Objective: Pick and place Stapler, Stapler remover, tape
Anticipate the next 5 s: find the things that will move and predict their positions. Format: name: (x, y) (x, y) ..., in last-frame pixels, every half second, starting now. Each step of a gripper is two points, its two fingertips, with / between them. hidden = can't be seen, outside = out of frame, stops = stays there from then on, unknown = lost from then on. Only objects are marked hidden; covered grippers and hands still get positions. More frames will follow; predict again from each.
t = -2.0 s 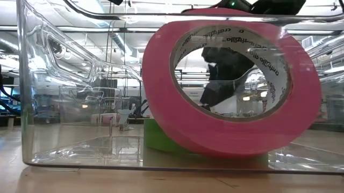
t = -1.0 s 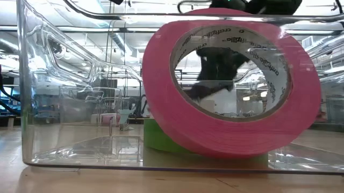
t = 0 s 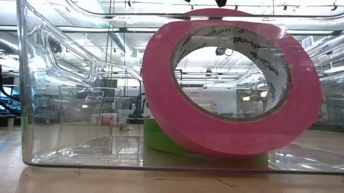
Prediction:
robot's left gripper: outside outside outside outside outside outside outside outside outside outside (97, 28)/(103, 27)

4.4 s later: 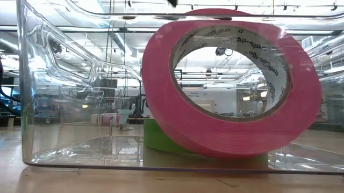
robot's left gripper: outside (103, 23)/(109, 21) (83, 57)/(90, 57) (89, 75)/(96, 75) (91, 83)/(98, 84) (93, 95)/(105, 96) (104, 83)/(115, 80) (126, 54)/(129, 41) (128, 38)/(126, 21) stops
robot's right gripper: outside outside outside outside outside outside outside (240, 45)/(251, 49) (245, 92)/(259, 93) (245, 108)/(259, 110) (243, 111)/(257, 114)

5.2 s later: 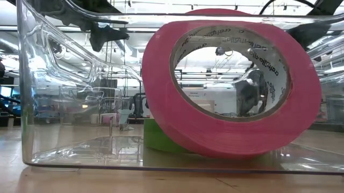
dark staple remover: (229, 115) (229, 115) (232, 106) (212, 72) (197, 72) hidden hidden hidden hidden hidden hidden
robot's left gripper: (128, 35)/(127, 19) (128, 33)/(125, 17) (128, 34)/(125, 17) (128, 34)/(126, 18) (129, 34)/(127, 18) (134, 43)/(133, 29) (136, 45)/(136, 31) (121, 76)/(128, 67) (115, 105)/(125, 98) (111, 110)/(123, 103) (118, 120)/(130, 113)
robot's right gripper: (241, 114)/(255, 117) (242, 120)/(244, 120) (234, 106)/(234, 106) (213, 64)/(213, 64) (198, 64)/(198, 64) (188, 83)/(188, 83) (186, 83)/(190, 85) (176, 61)/(181, 66) (176, 49)/(180, 54) stops

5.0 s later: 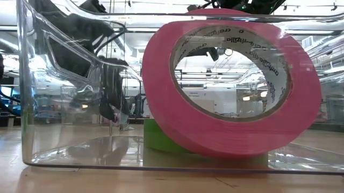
pink tape roll: (232, 83) (232, 83) (232, 83) (232, 83) (232, 83) (232, 83) (232, 83) (232, 83) (232, 83) (232, 83) (223, 83)
small teal stapler: (124, 120) (134, 116) (143, 112) hidden hidden hidden hidden hidden hidden hidden hidden
robot's left gripper: (118, 120)/(130, 113) (122, 124)/(130, 121) (129, 120)/(131, 119) (156, 89)/(158, 88) (161, 76)/(163, 76) (162, 76)/(166, 74) stops
robot's right gripper: (176, 48)/(180, 53) (175, 47)/(179, 53) (175, 47)/(179, 53) (176, 48)/(180, 54) (175, 46)/(179, 52) (175, 47)/(179, 53) (178, 51)/(181, 57) (237, 85)/(240, 89) (252, 95)/(257, 98) (250, 112)/(254, 115) (248, 113)/(253, 117)

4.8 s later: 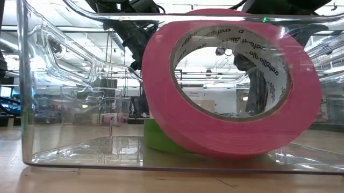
clear plastic bin: (196, 91) (183, 91) (172, 90) stops
pink tape roll: (232, 83) (210, 83) (193, 82) stops
green tape roll: (205, 137) (191, 138) (179, 139) stops
dark staple remover: hidden hidden hidden hidden hidden (221, 90) (203, 67) (193, 63) hidden hidden hidden
robot's left gripper: (164, 77)/(167, 75) (164, 77)/(167, 75) (164, 77)/(167, 75) (164, 77)/(167, 75) (164, 77)/(167, 75) (164, 77)/(167, 75) (165, 77)/(168, 74) (167, 75)/(170, 72) (167, 75)/(170, 72) (164, 65)/(166, 62) (96, 28)/(95, 23)
robot's right gripper: (248, 111)/(253, 114) (242, 118)/(247, 121) (248, 122)/(253, 124) (252, 138)/(257, 139) (253, 136)/(254, 136) (232, 103)/(232, 103) (196, 61)/(196, 61) (188, 61)/(189, 61) (185, 60)/(190, 63) (184, 55)/(187, 60) (188, 58)/(190, 62)

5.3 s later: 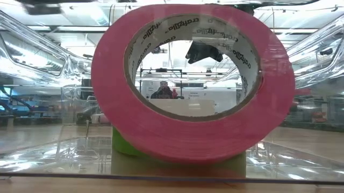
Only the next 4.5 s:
pink tape roll: (193, 82) (193, 82) (193, 82) (193, 82) (193, 82) (193, 82) (193, 82) (193, 82) (193, 82) (197, 71)
green tape roll: hidden hidden hidden hidden hidden hidden hidden (116, 7) (160, 37) (163, 45)
robot's left gripper: (35, 1)/outside outside outside outside outside outside outside (124, 9)/(124, 10) (162, 48)/(162, 50) (164, 51)/(164, 53)
robot's right gripper: (187, 56)/(189, 61) (186, 56)/(189, 60) (181, 50)/(184, 55) (181, 49)/(183, 54) (178, 44)/(180, 50) (178, 44)/(180, 50) (178, 44)/(180, 50) (178, 45)/(180, 50) (182, 49)/(185, 54) (184, 51)/(187, 56)

